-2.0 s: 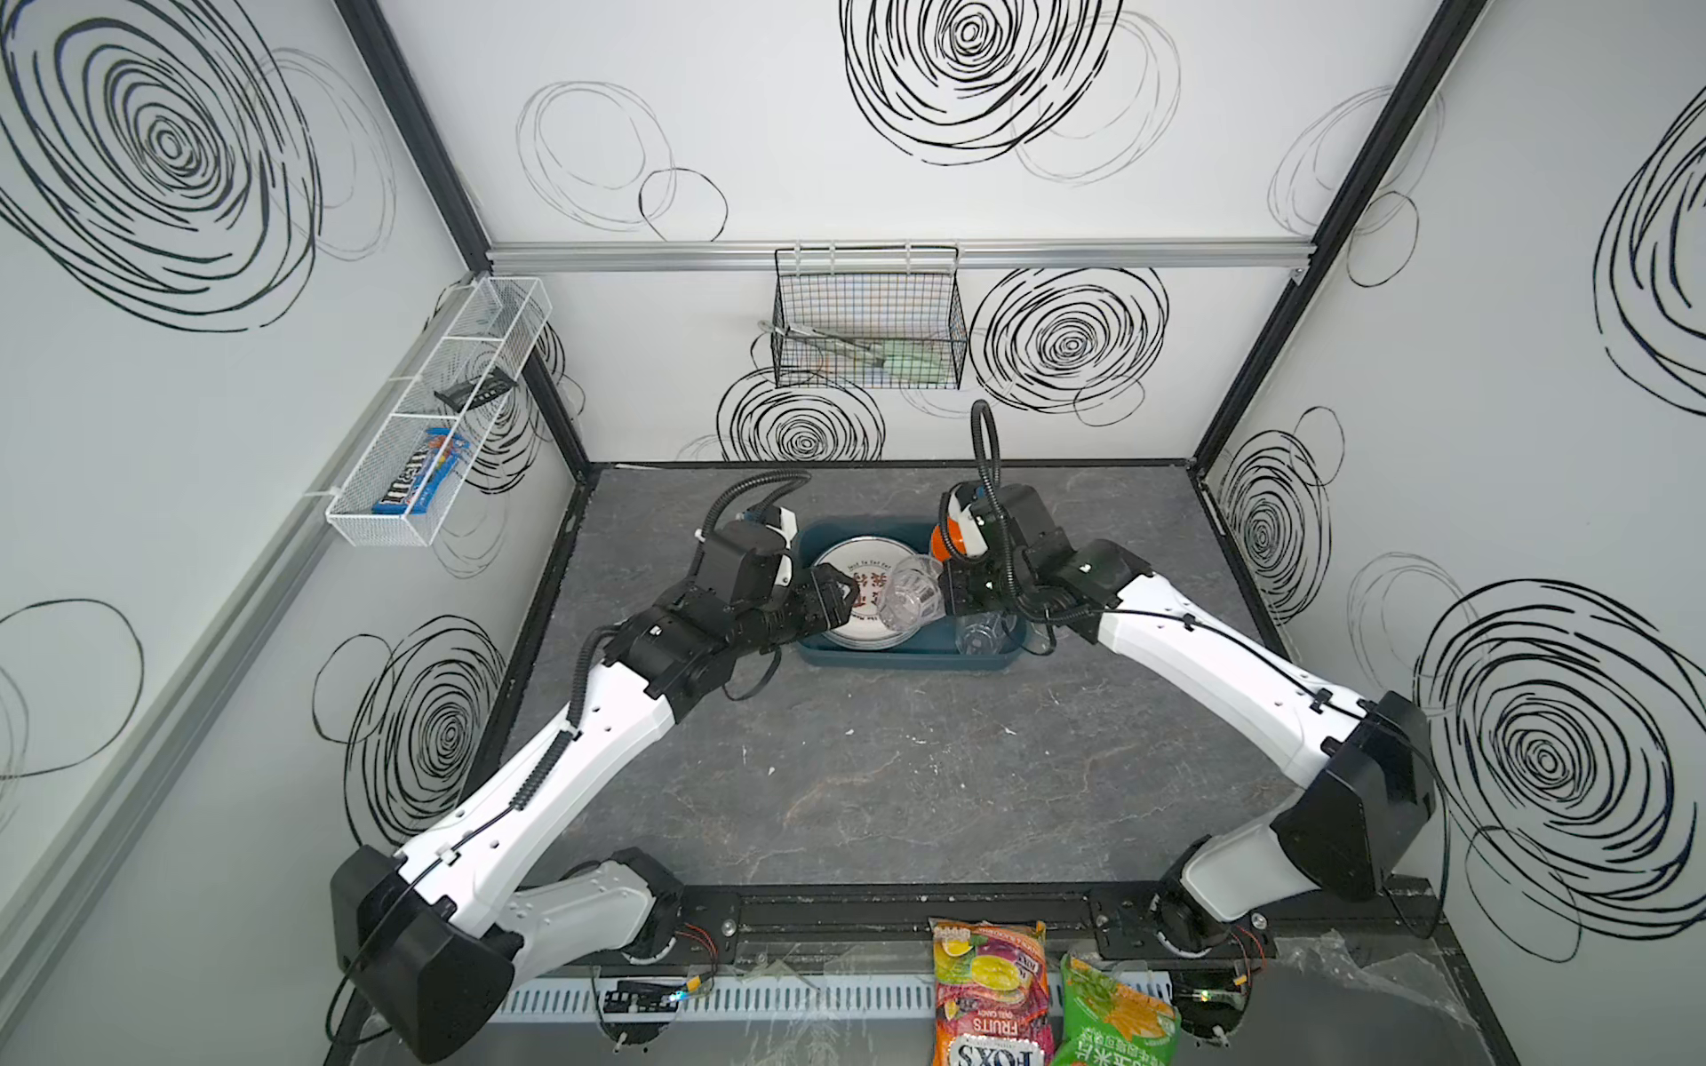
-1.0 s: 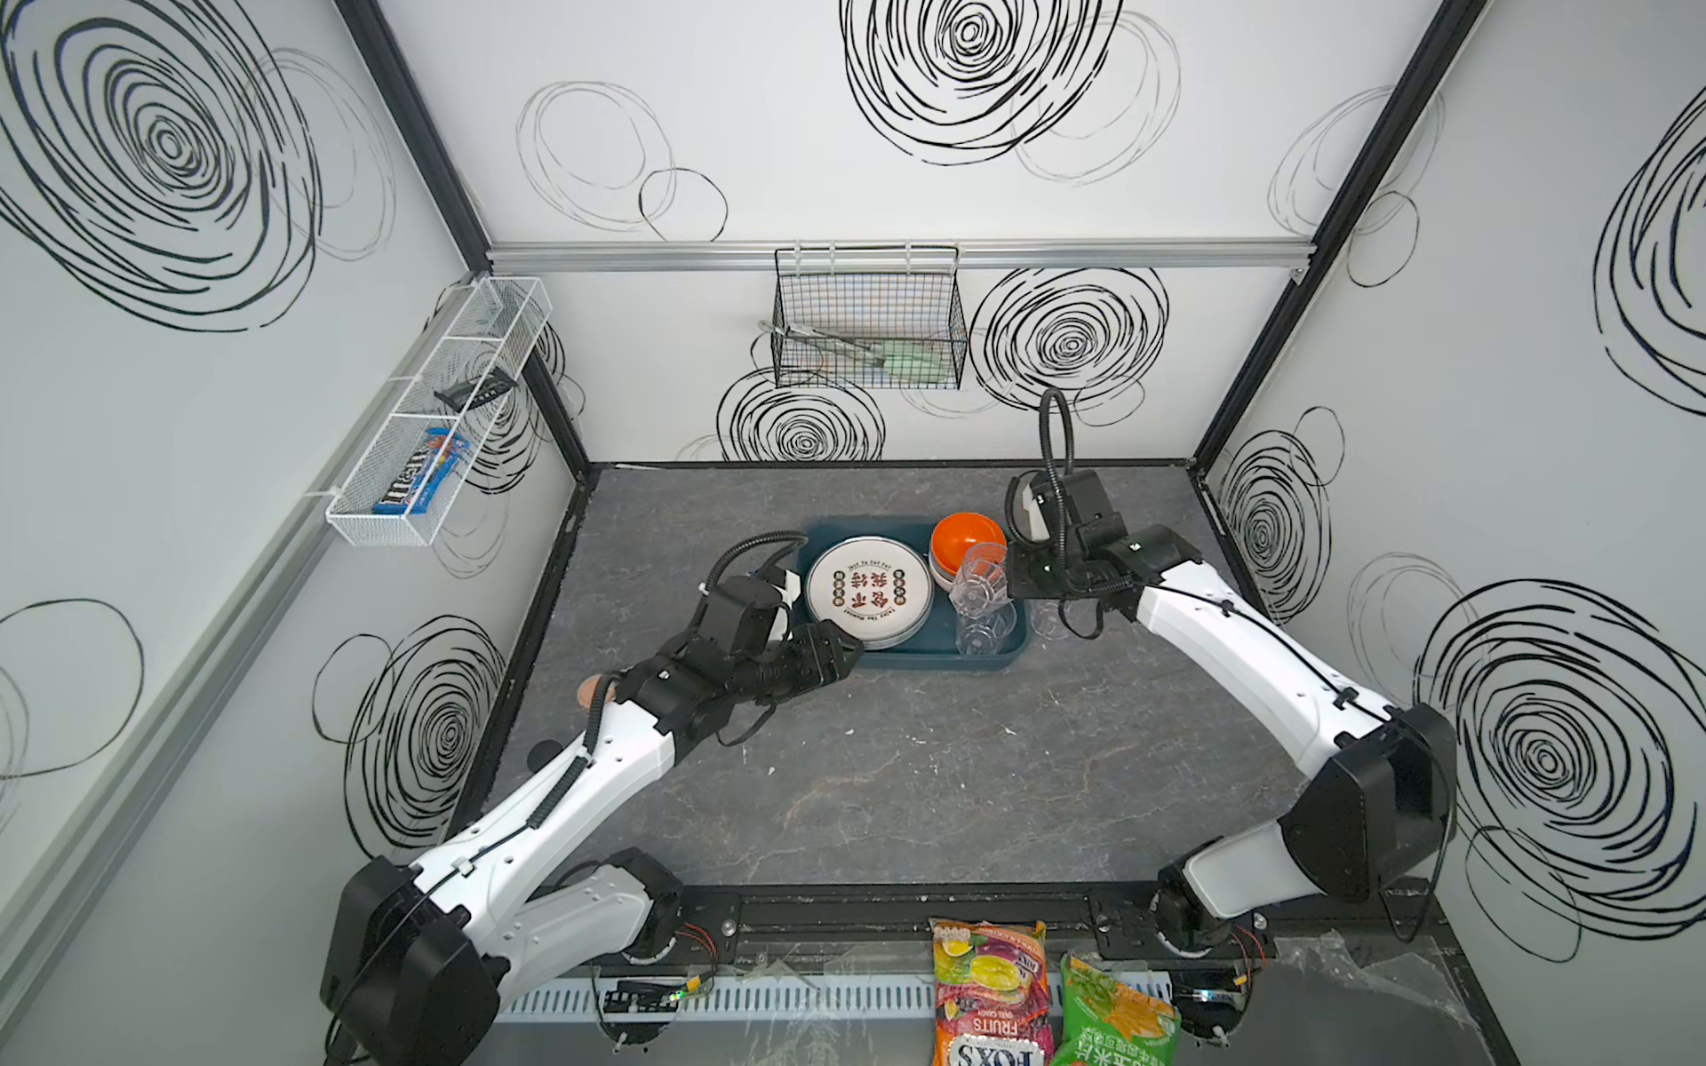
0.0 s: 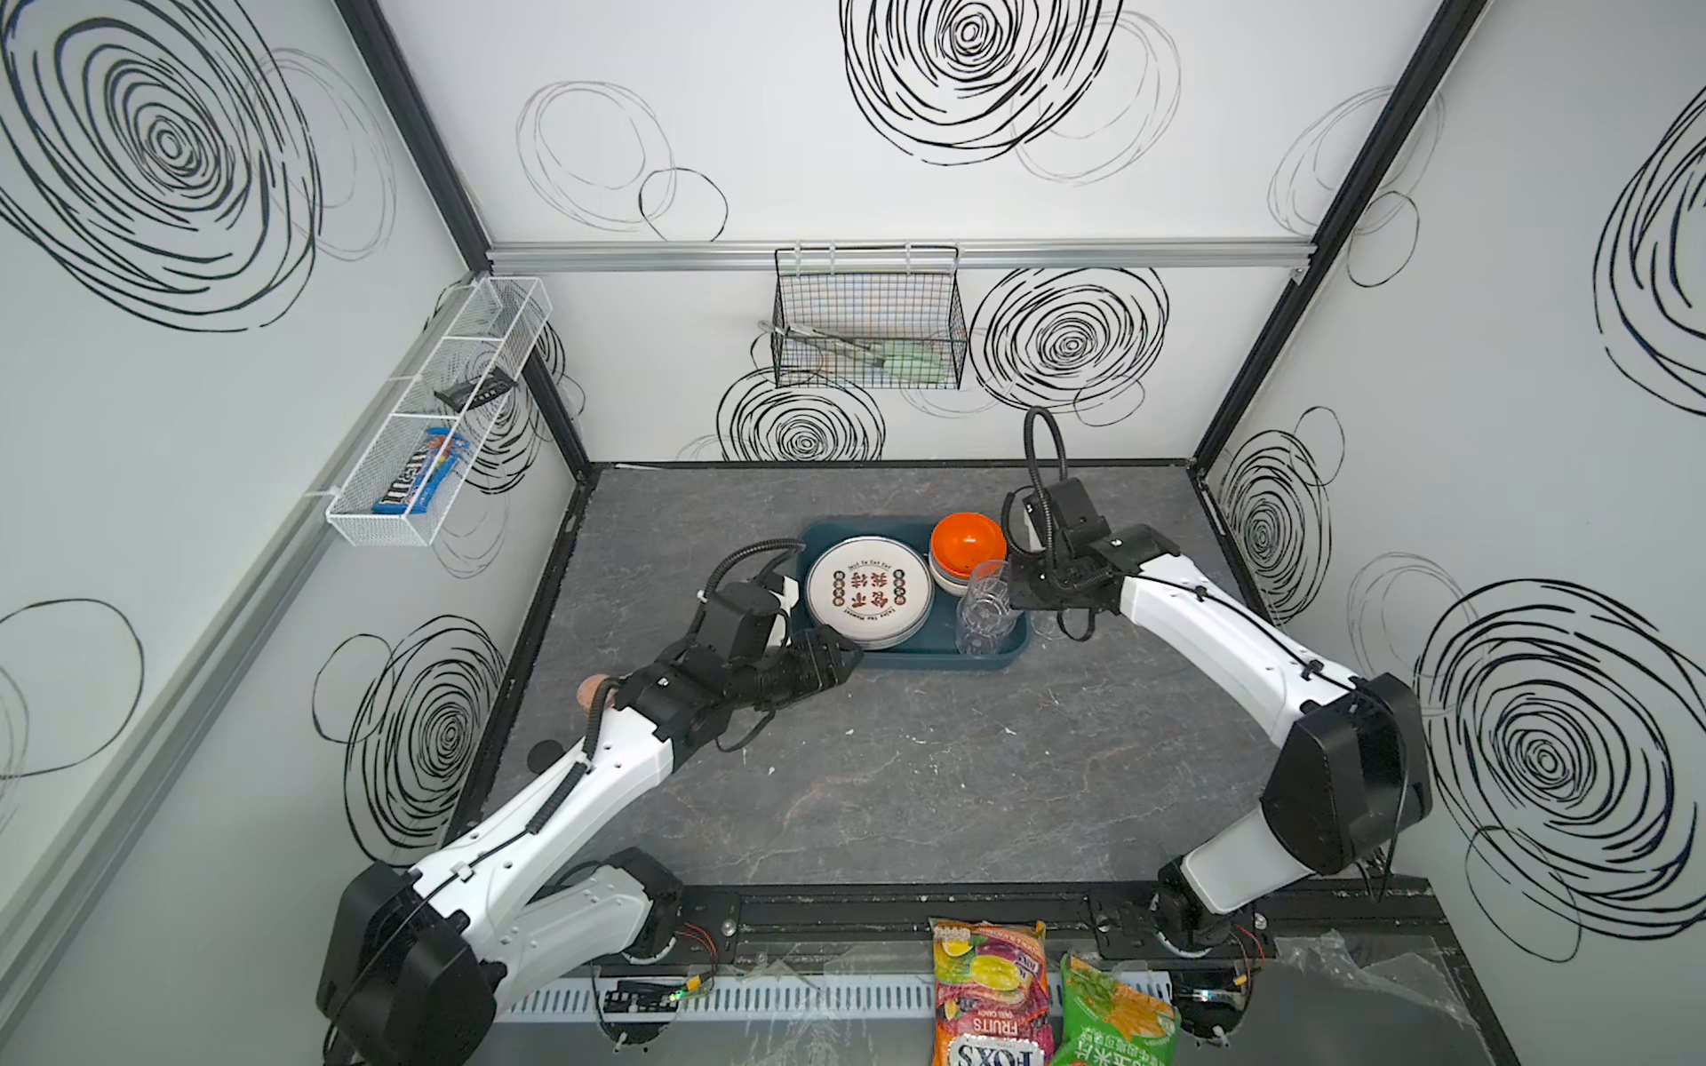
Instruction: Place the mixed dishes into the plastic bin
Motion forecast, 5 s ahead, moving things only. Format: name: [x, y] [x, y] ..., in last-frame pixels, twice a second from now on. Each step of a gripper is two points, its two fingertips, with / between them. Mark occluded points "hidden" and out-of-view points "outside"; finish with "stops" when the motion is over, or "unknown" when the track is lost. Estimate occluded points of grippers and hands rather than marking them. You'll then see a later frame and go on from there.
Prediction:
clear drinking glass: [1053, 613] hidden hidden [1053, 613] [1053, 613] [1053, 613] [1053, 613] [1053, 613] [1059, 608] [1069, 600] [1077, 562]
left gripper: [861, 658]/[853, 642] [861, 658]/[853, 642] [858, 664]/[850, 648] [875, 681]/[871, 663] [903, 692]/[900, 675] [924, 697]/[920, 681] [930, 698]/[925, 682] [930, 698]/[925, 682] [925, 697]/[919, 680] [914, 696]/[909, 677] [888, 682]/[885, 666]
right gripper: [1010, 594]/[1005, 578] [1008, 602]/[1002, 586] [1008, 600]/[1002, 584] [1042, 588]/[1038, 570] [1076, 584]/[1072, 568] [1084, 591]/[1079, 578] [1080, 600]/[1074, 587] [1080, 604]/[1074, 589] [1084, 604]/[1080, 588] [1093, 602]/[1090, 586] [1104, 576]/[1101, 557]

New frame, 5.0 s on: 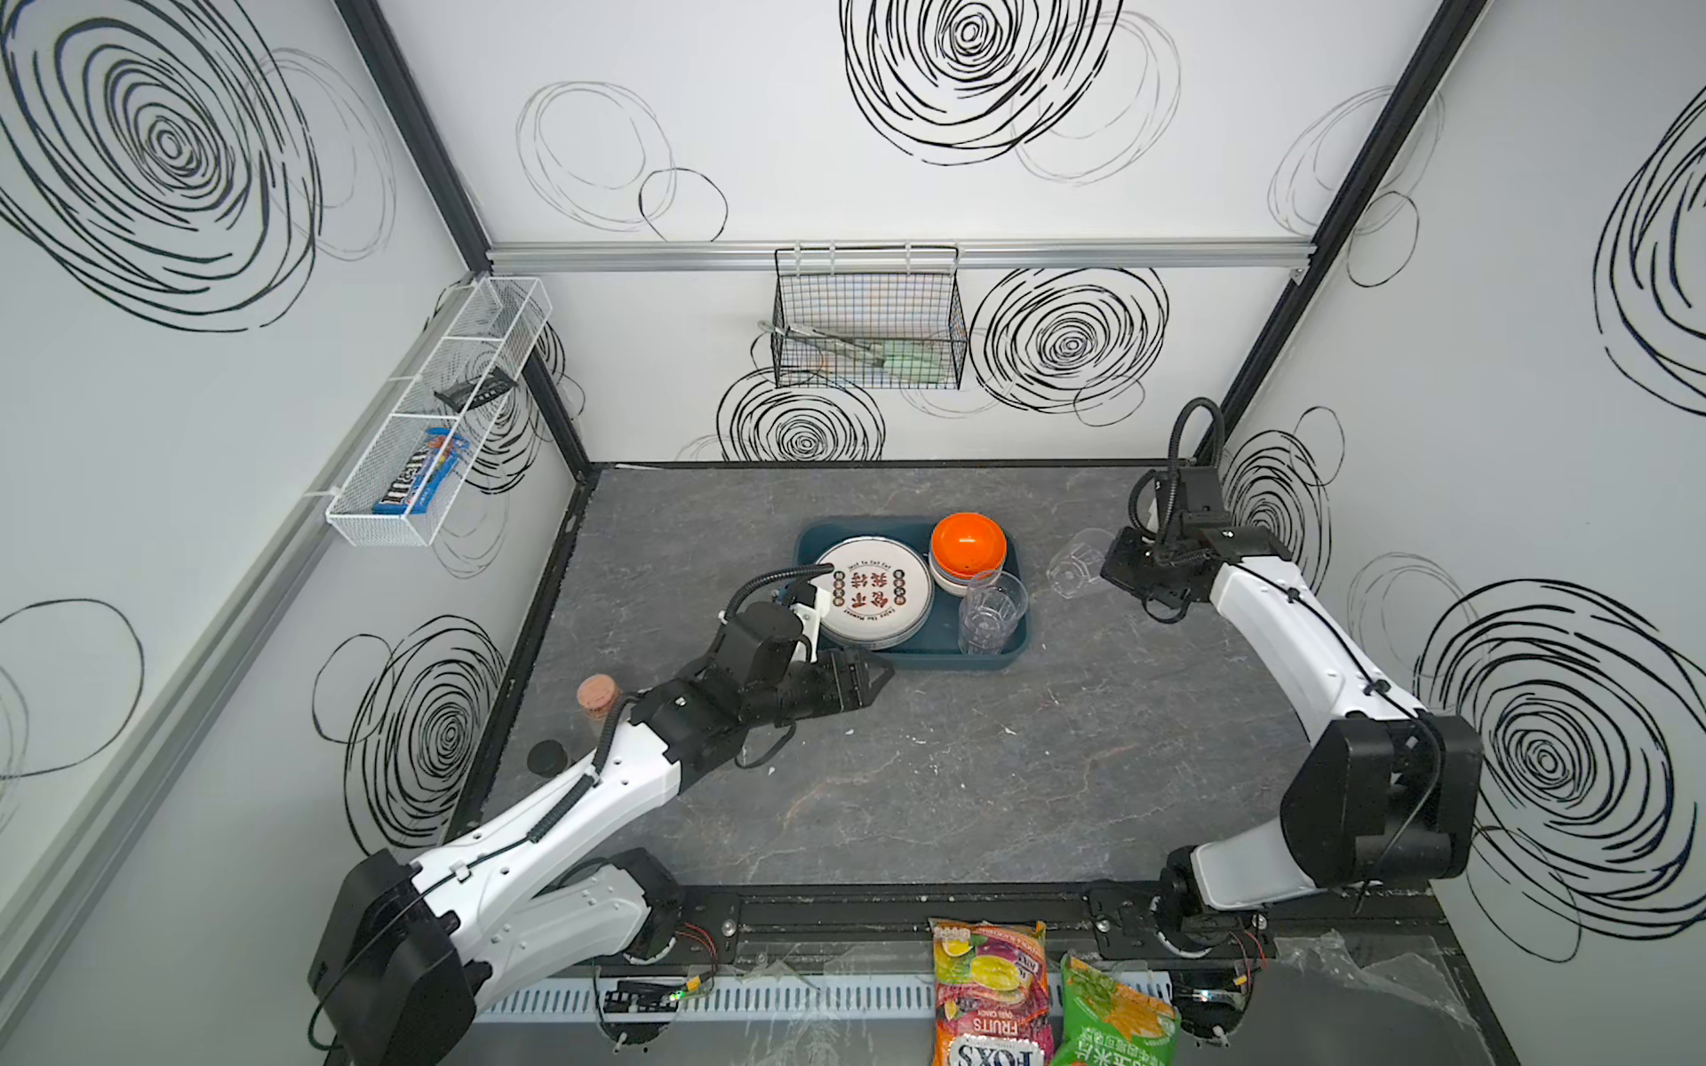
clear drinking glass: [1077, 562] [1050, 533] [1015, 556] [1008, 568] [1003, 579] [999, 588] stops
left gripper: [888, 682]/[885, 666] [877, 682]/[874, 664] [877, 682]/[874, 664] [877, 682]/[874, 666] [877, 684]/[874, 668] [877, 685]/[874, 669] [871, 682]/[867, 666] [853, 669]/[845, 650] [805, 610]/[782, 585] [766, 621]/[746, 595] [727, 632]/[710, 604]
right gripper: [1104, 576]/[1101, 557] [1080, 549]/[1080, 530] [1044, 560]/[1044, 542] [1037, 566]/[1033, 549] [1031, 571]/[1026, 555] [1024, 575]/[1019, 559] [1019, 573]/[1014, 555] [1021, 562]/[1018, 544] [1039, 552]/[1041, 528] [1065, 580]/[1076, 543] [1091, 607]/[1111, 559]

